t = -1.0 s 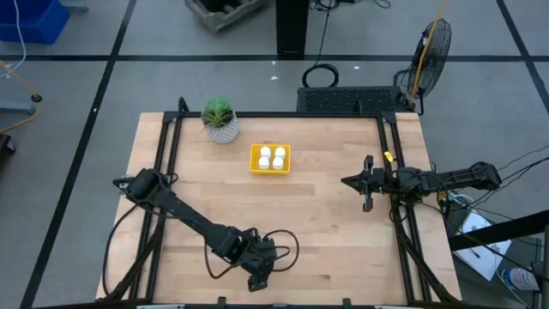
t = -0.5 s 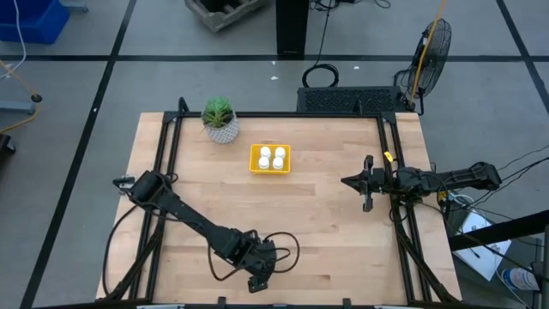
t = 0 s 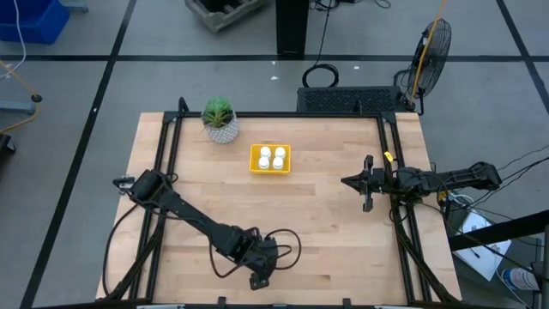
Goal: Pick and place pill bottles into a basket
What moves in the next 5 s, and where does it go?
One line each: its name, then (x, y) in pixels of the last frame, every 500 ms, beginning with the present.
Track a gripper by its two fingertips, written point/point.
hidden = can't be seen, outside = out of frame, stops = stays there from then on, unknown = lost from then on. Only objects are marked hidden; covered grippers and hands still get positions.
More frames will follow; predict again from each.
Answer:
robot's left gripper: (265, 253)/(269, 273) (267, 257)/(268, 268) (271, 237)/(274, 247) (266, 187)/(269, 196) (253, 141)/(258, 149) (257, 136)/(261, 143) (257, 146)/(262, 153) (256, 148)/(264, 157) (254, 144)/(263, 153) (259, 148)/(267, 159) (252, 182)/(254, 188)

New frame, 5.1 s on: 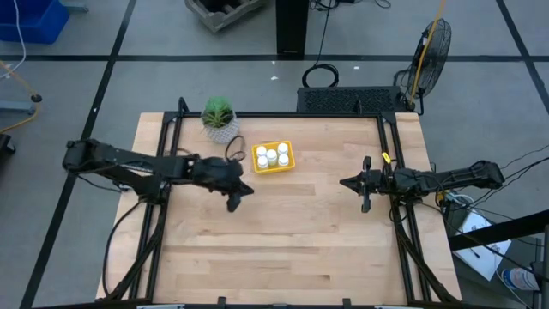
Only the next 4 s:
robot's left gripper: (255, 190)/(255, 191) (234, 192)/(234, 192) (213, 183)/(213, 184) stops

